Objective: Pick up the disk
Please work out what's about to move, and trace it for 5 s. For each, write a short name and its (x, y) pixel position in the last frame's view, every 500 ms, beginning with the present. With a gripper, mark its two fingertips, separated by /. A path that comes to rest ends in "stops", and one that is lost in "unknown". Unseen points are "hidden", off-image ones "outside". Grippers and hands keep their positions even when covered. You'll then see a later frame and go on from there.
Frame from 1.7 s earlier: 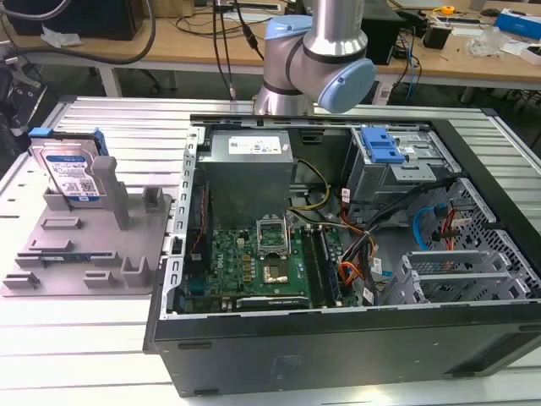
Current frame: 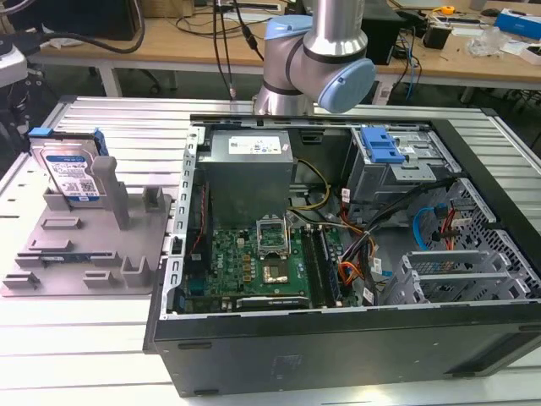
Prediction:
gripper: (19, 156)/(31, 147) (20, 153)/(38, 145) (23, 152)/(40, 143) (29, 152)/(39, 142) (28, 151)/(38, 140) (27, 151)/(37, 138) (26, 150)/(35, 136) (26, 149)/(34, 134) (25, 150)/(33, 133) stops

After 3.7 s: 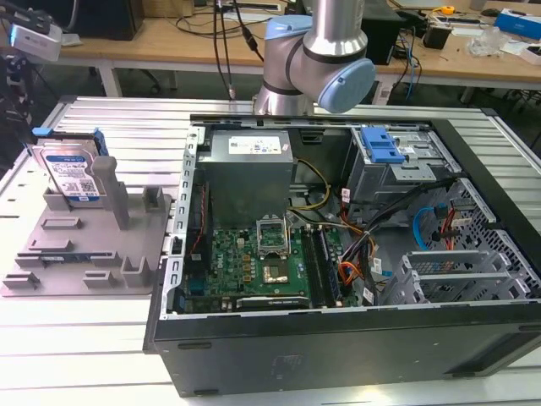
gripper: (25, 149)/(34, 134) (24, 150)/(33, 132) (23, 151)/(32, 131) (22, 153)/(31, 129) (22, 151)/(31, 127) (21, 147)/(33, 124) (20, 143)/(35, 121) (20, 140)/(37, 119) (25, 140)/(40, 120) (29, 141)/(42, 122) (33, 144)/(45, 126)

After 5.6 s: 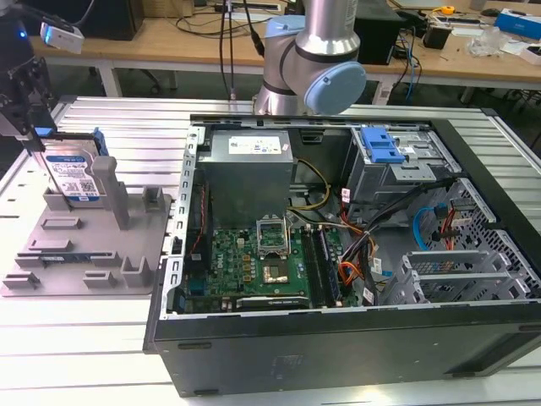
gripper: (37, 149)/(48, 130) (39, 152)/(51, 133) (41, 155)/(52, 136) (42, 158)/(53, 139) (43, 158)/(53, 141) (45, 159)/(52, 143) (46, 159)/(52, 146) (47, 159)/(51, 148) (46, 157)/(49, 146) (43, 153)/(47, 142) (41, 149)/(44, 138)

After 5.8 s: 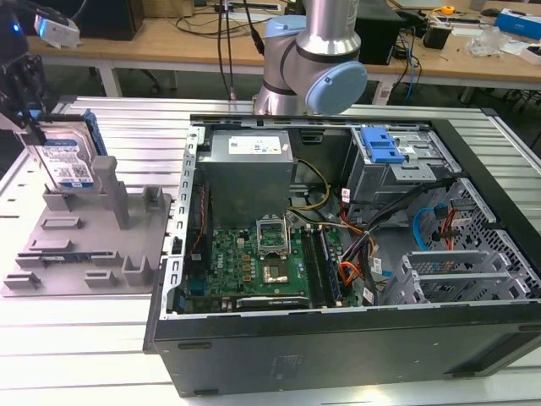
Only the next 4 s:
hard disk in blue caddy: (68, 154) (60, 137) (54, 124) (46, 107) (39, 91) (34, 78) (28, 66) (23, 53) (20, 46)
gripper: (37, 142)/(41, 132) (27, 125)/(31, 115) (19, 110)/(23, 100) (10, 91)/(13, 81) (2, 75)/(5, 65) outside outside outside outside

